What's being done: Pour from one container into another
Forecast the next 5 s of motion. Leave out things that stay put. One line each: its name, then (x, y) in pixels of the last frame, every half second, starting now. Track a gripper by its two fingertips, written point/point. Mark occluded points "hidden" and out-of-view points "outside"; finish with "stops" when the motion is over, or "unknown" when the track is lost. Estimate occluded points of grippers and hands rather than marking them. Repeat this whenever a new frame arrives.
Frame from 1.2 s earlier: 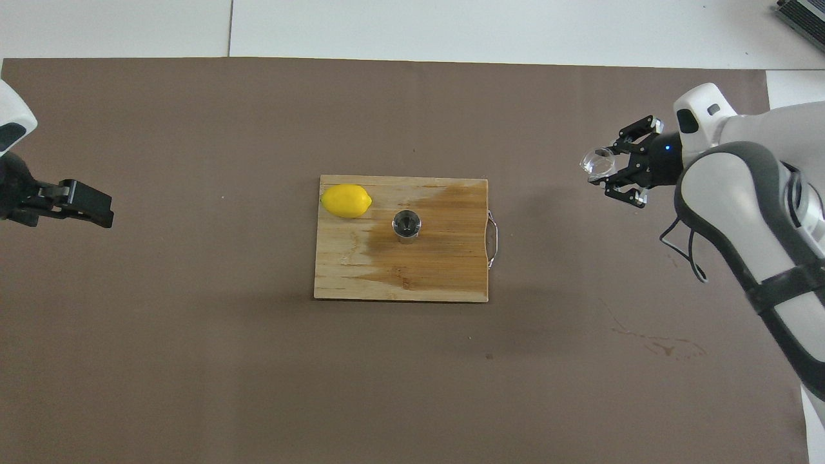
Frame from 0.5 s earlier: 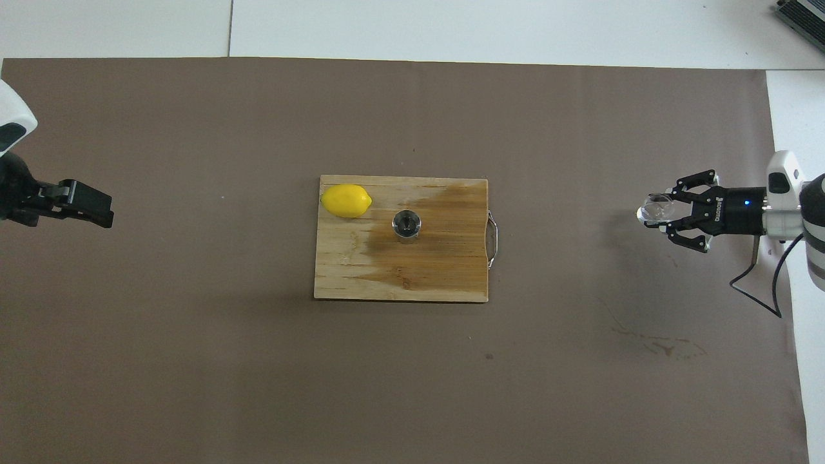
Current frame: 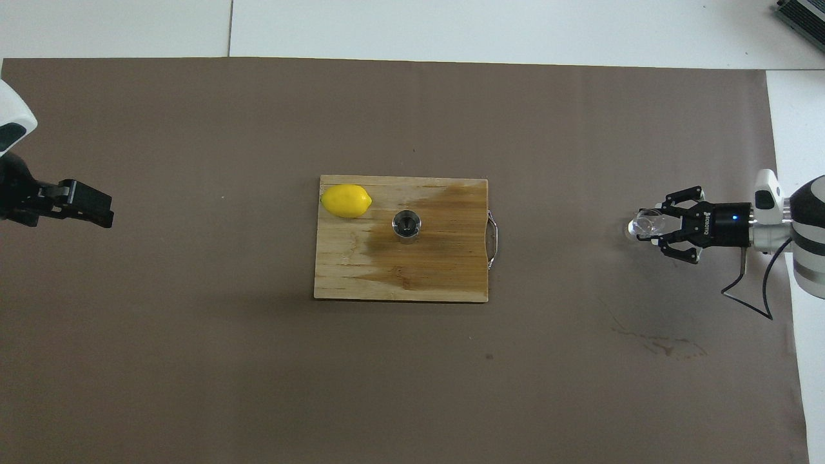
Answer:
robot's right gripper: (639, 212)/(636, 234) (643, 208)/(639, 230) (643, 204)/(639, 226) (637, 208)/(634, 230) (634, 214)/(632, 236) (634, 209)/(631, 242) (643, 195)/(638, 239) (670, 173)/(653, 212) (702, 186)/(663, 196) (780, 195)/(717, 190) outside/(783, 213)

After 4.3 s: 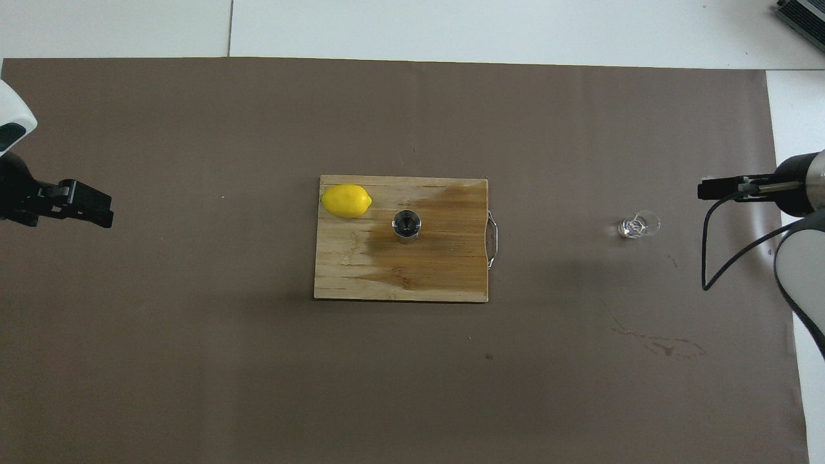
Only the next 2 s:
robot's right gripper: (760, 189)/(702, 190) outside/(771, 197) outside/(772, 217) outside/(758, 226) (814, 231)/(741, 232)

